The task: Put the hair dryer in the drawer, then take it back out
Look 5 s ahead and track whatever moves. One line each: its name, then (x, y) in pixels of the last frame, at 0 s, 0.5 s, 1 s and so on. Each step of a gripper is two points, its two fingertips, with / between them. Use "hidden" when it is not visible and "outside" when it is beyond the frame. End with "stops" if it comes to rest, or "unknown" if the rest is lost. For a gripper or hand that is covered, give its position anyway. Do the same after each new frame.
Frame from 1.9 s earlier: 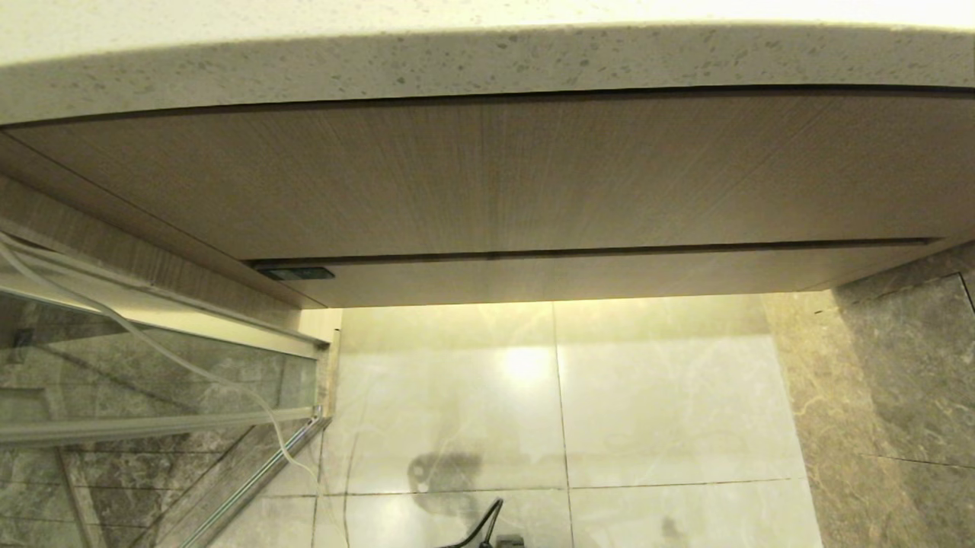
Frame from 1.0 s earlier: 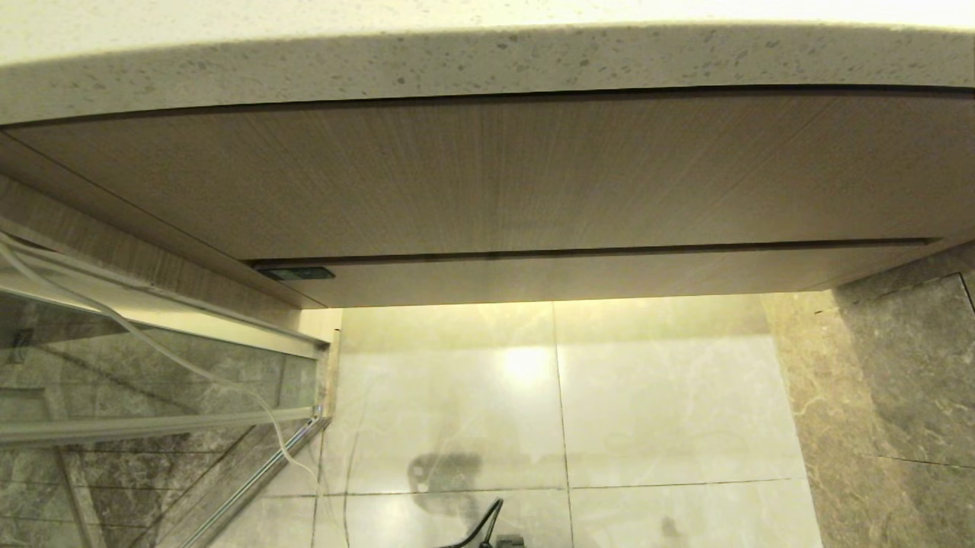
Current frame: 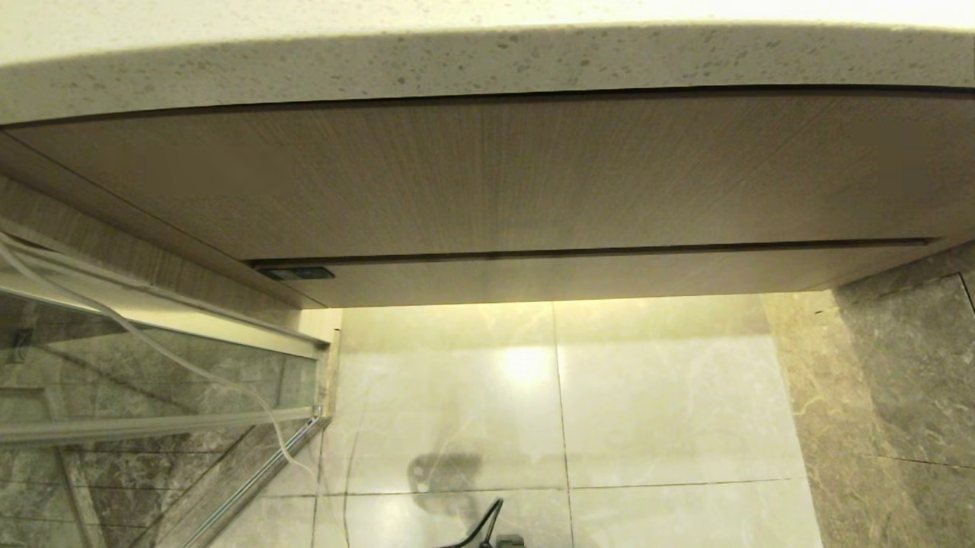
robot's right gripper: outside outside outside (914, 546)/(914, 544) (890, 485)/(890, 481) (874, 452)/(874, 449) (790, 417)/(790, 414) (727, 388)/(727, 385) (721, 394)/(721, 392) (721, 405)/(721, 386) (694, 391)/(700, 332)

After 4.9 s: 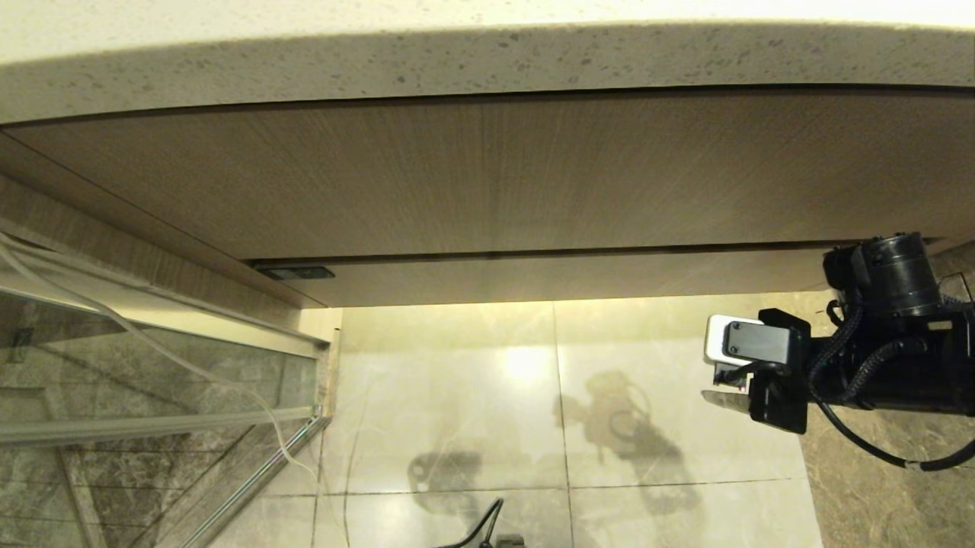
robot's right gripper: (703, 397)/(706, 344) (676, 386)/(685, 317) (677, 374)/(682, 297) (677, 356)/(687, 278) (665, 352)/(676, 276) (655, 337)/(668, 266) (660, 322)/(677, 252) (656, 313)/(676, 245) (654, 312)/(674, 246) (653, 316)/(673, 251) (651, 306)/(674, 243)

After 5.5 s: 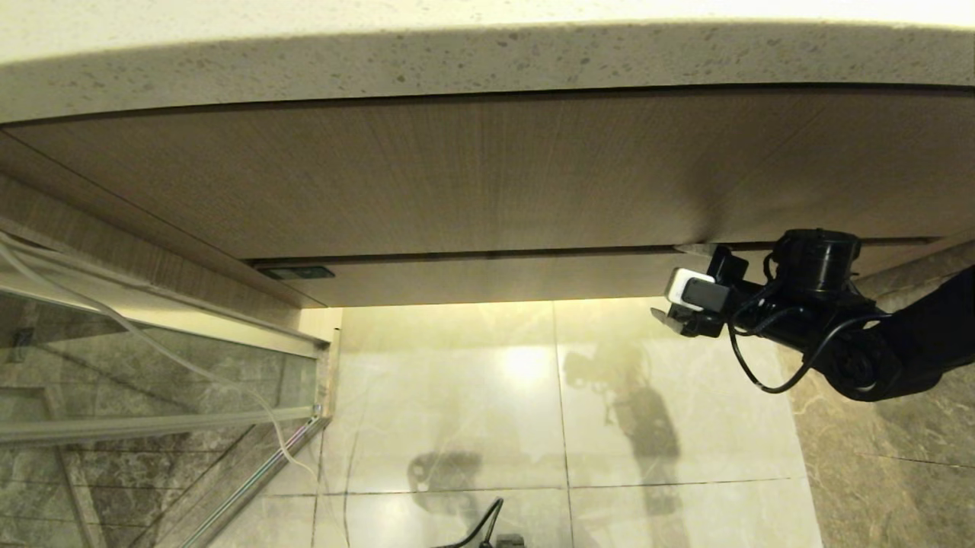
robot's right gripper: (655, 306)/(679, 243) (661, 348)/(679, 284) (667, 340)/(686, 274) (667, 327)/(691, 261) (664, 326)/(688, 260) (658, 321)/(682, 257) (654, 332)/(677, 269) (652, 341)/(674, 279) (649, 355)/(665, 285) (647, 331)/(666, 261) (643, 323)/(663, 254)

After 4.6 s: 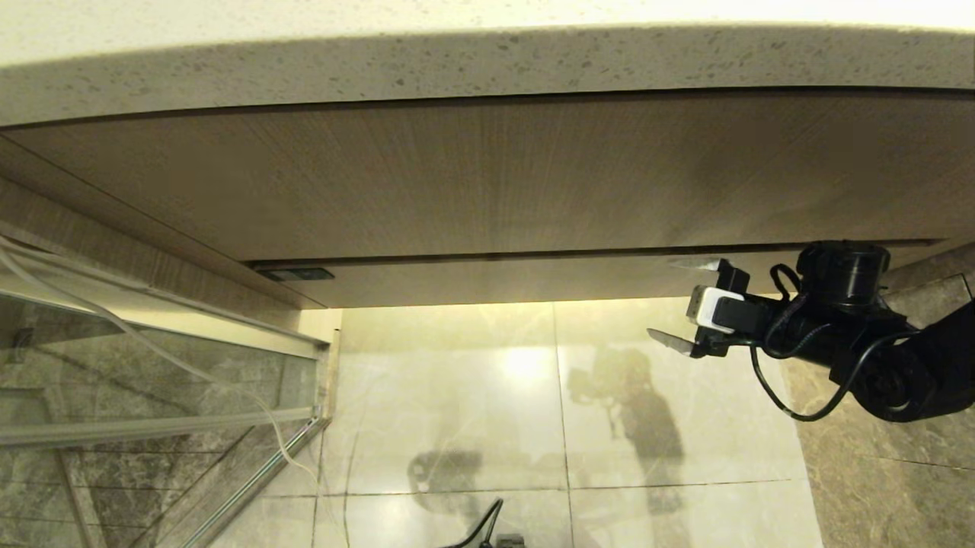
robot's right gripper: (646, 329)/(665, 260) (643, 323)/(662, 254) (645, 319)/(665, 252) (650, 318)/(672, 252) (650, 317)/(672, 252) (648, 311)/(673, 245) (637, 303)/(664, 238) (634, 302)/(661, 239) (628, 308)/(654, 246) (627, 324)/(649, 261) (632, 341)/(651, 278)

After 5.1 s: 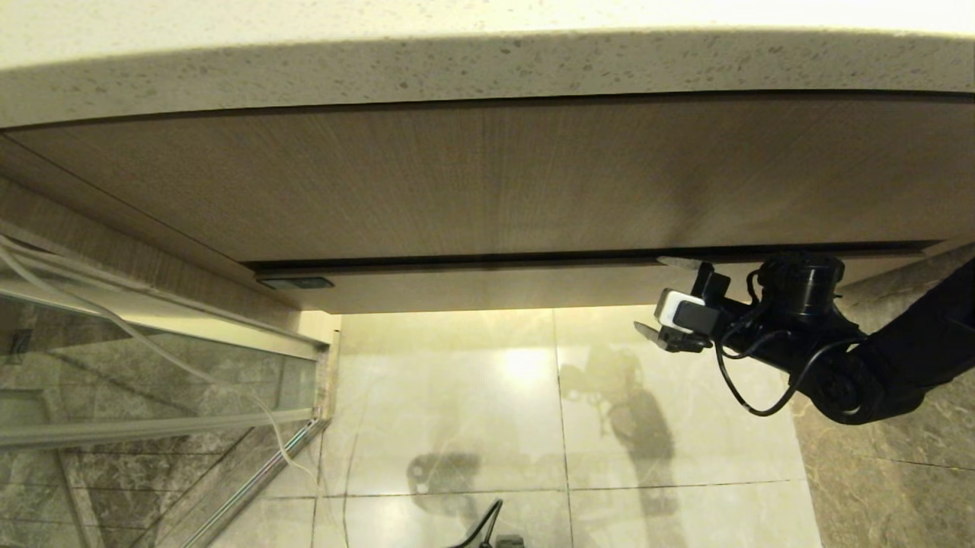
light wooden drawer: (579, 282) (580, 295) (583, 319) (583, 314) (582, 310) (583, 314) (584, 328) (587, 352) (590, 382) (592, 400) (593, 403)
robot's right gripper: (635, 345)/(652, 282) (650, 370)/(662, 305) (674, 383)/(681, 314) (723, 384)/(729, 308) (724, 379)/(733, 303) (756, 392)/(763, 306) (824, 395)/(844, 302) (901, 401)/(944, 296) outside outside outside

